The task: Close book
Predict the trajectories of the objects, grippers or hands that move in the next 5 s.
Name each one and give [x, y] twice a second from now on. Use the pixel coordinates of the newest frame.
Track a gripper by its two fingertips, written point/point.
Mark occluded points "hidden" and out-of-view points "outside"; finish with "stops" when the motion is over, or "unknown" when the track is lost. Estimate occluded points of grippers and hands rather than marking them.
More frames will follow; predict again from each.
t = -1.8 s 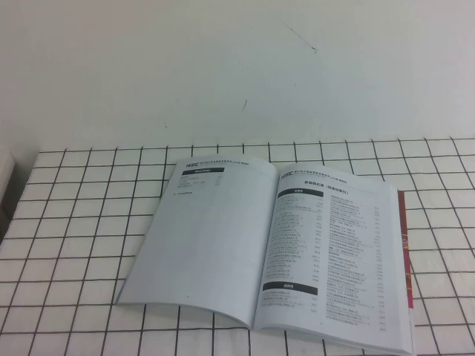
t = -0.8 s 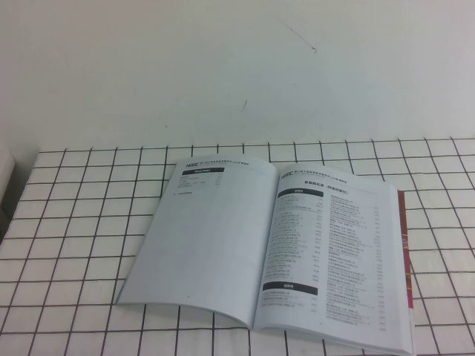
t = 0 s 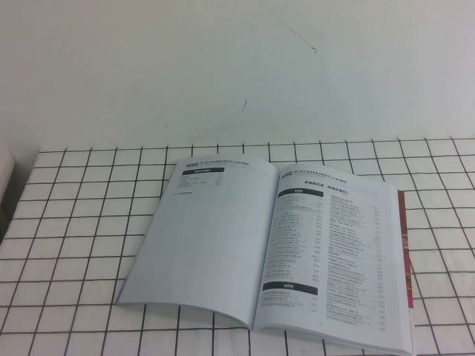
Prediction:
white catalogue book: [267, 251] [267, 251] [267, 251] [267, 251] [267, 251] [267, 251] [281, 250] [307, 250] [318, 254] [330, 257] [336, 260]
left gripper: outside outside outside outside [152, 203]/[151, 213] [169, 210]/[168, 219] [193, 213]/[192, 222] [210, 205]/[210, 224] [158, 172]/[164, 215] [106, 139]/[119, 205] [69, 139]/[86, 223]
right gripper: outside outside outside outside [346, 230]/[357, 251] [338, 256]/[348, 275] [337, 256]/[347, 274] [337, 255]/[347, 272] outside outside outside

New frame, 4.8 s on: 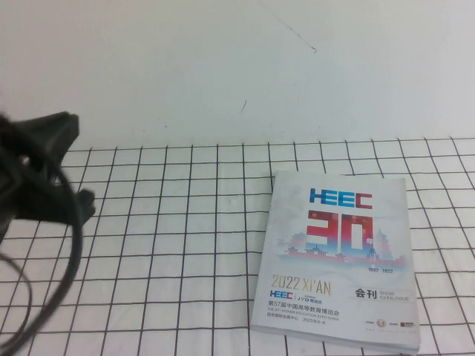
left gripper: [74, 119]/[91, 199] [62, 171]/[78, 261] [50, 222]/[64, 322] outside outside outside outside outside outside outside outside

